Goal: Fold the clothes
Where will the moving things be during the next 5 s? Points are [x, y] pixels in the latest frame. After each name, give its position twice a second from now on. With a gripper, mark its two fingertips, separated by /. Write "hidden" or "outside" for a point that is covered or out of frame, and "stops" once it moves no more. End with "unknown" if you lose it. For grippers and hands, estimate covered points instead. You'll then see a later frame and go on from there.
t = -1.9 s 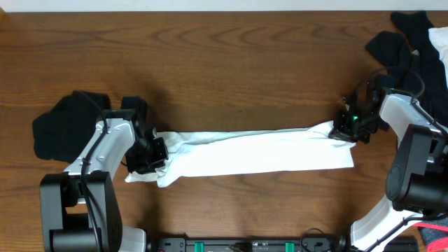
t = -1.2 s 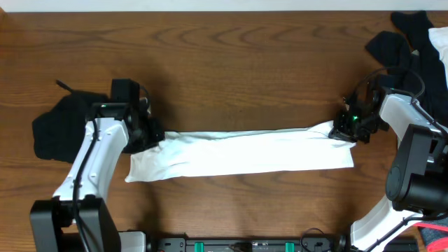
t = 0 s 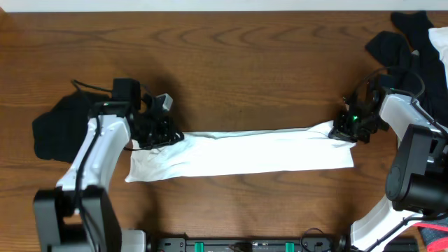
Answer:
white T-shirt with green print: [242, 153] [242, 153] [242, 153] [246, 155] [251, 157] [251, 160] [251, 160] [251, 160] [251, 160] [250, 159] [288, 150]
robot's left gripper: [180, 139]/[184, 138] [164, 153]/[167, 151] [162, 152]/[166, 150] [162, 152]/[165, 150] [161, 153]/[164, 151] [160, 153]/[164, 151] [160, 153]/[164, 151] [160, 152]/[164, 150] [160, 153]/[163, 151] [163, 143]/[168, 140] [156, 132]/[162, 129]
robot's right gripper: [331, 136]/[333, 137] [331, 136]/[333, 137] [327, 135]/[337, 140] [332, 133]/[346, 145] [345, 135]/[359, 152] [362, 134]/[383, 152] [350, 146]/[369, 162] [343, 148]/[357, 160] [347, 154]/[352, 159] [352, 155]/[352, 155] [394, 135]/[394, 135]

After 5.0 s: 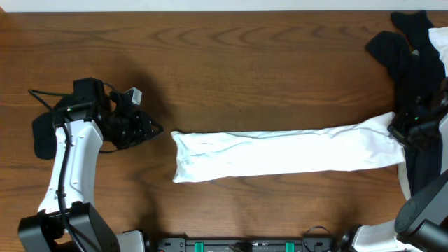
white T-shirt with green print: [288, 150] [270, 152] [258, 153] [254, 152] [253, 152] [253, 152] [253, 152] [253, 152] [252, 152] [212, 142] [214, 139]
robot's left gripper: [156, 132]/[162, 129] [157, 134]/[163, 131] [157, 135]/[163, 132] [156, 136]/[163, 133] [155, 137]/[162, 134] [153, 138]/[164, 133] [165, 153]/[180, 147] [176, 162]/[192, 157] [193, 162]/[193, 161] [148, 142]/[148, 141] [150, 121]/[151, 120]
robot's right gripper: [394, 135]/[394, 135] [357, 129]/[357, 129] [300, 122]/[300, 122] [277, 130]/[277, 130] [264, 132]/[274, 133] [285, 130]/[294, 132] [298, 129]/[308, 131] [298, 130]/[308, 131] [299, 130]/[308, 132] [323, 133]/[332, 136] [328, 135]/[338, 137]

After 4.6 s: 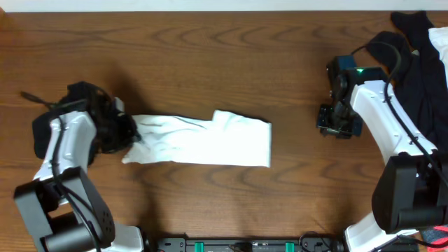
white T-shirt with green print: [202, 140] [217, 139] [232, 137] [247, 136] [247, 136] [248, 137] [247, 137] [247, 137] [247, 137] [247, 137] [258, 136]
robot's left gripper: [138, 138]/[139, 138] [163, 119]/[164, 118] [220, 125]/[221, 125] [244, 126]/[248, 126] [251, 126]/[257, 127] [276, 147]/[285, 151] [216, 111]/[227, 112] [208, 109]/[219, 110] [214, 114]/[224, 115] stops
robot's right gripper: [326, 134]/[336, 136] [328, 135]/[338, 137] [328, 135]/[338, 137] [328, 135]/[338, 137] [328, 135]/[338, 138] [327, 135]/[338, 137] [289, 126]/[296, 127] [266, 123]/[275, 122] [249, 114]/[256, 113] [236, 120]/[243, 119] [265, 137]/[274, 137]

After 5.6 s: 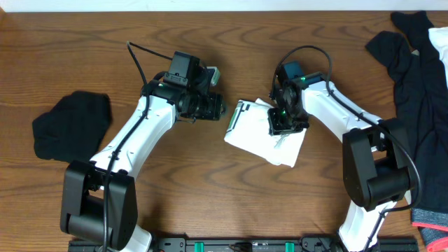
white T-shirt with green print: [266, 132] [268, 130] [262, 133] [262, 134] [262, 134] [264, 137] [260, 143] [260, 143] [260, 143] [260, 141] [260, 136]
robot's left gripper: [214, 108]/[226, 110] [211, 102]/[226, 104] [202, 99]/[217, 100] [209, 88]/[224, 91] [237, 95]/[249, 100] [226, 125]/[237, 128] [219, 146]/[226, 147] [214, 140]/[223, 142] [214, 108]/[234, 116] [220, 119]/[239, 127] [223, 123]/[242, 130]
robot's right gripper: [272, 133]/[283, 132] [272, 133]/[283, 127] [266, 136]/[273, 130] [275, 117]/[286, 112] [281, 123]/[281, 123] [291, 124]/[291, 124] [293, 124]/[297, 124] [287, 127]/[297, 126] [276, 139]/[284, 138] [271, 136]/[278, 135] [270, 124]/[280, 123]

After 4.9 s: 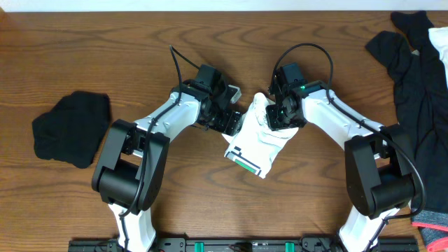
white T-shirt with green print: [260, 136] [260, 136] [260, 136] [260, 136] [232, 129] [197, 119] [162, 109] [112, 94] [86, 91] [77, 100] [59, 118]
robot's left gripper: [223, 123]/[242, 130] [220, 123]/[242, 128] [228, 121]/[248, 123] [231, 125]/[252, 130] [244, 135]/[254, 138] [231, 136]/[233, 136] [158, 112]/[160, 112] [98, 97]/[100, 97] [76, 96]/[78, 95] [66, 107]/[68, 107] [27, 132]/[58, 112]
robot's right gripper: [270, 124]/[280, 123] [271, 125]/[282, 124] [272, 126]/[282, 124] [272, 126]/[283, 125] [273, 127]/[283, 126] [286, 131]/[294, 130] [311, 127]/[322, 127] [314, 129]/[324, 129] stops

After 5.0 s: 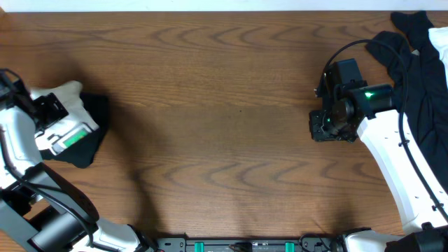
robot's left gripper: [27, 132]/[58, 112] [39, 130]/[63, 106] [118, 95]/[146, 86] [161, 109]/[192, 108] [143, 121]/[178, 121] [126, 136]/[167, 142] stops
robot's right gripper: [315, 132]/[325, 131] [310, 127]/[327, 126] [281, 103]/[312, 101] [277, 90]/[303, 88] [310, 112]/[345, 115] [332, 154]/[372, 157] [331, 175]/[371, 179] [334, 178]/[373, 181] [328, 142]/[369, 139] [317, 143]/[356, 137] [317, 143]/[355, 137]

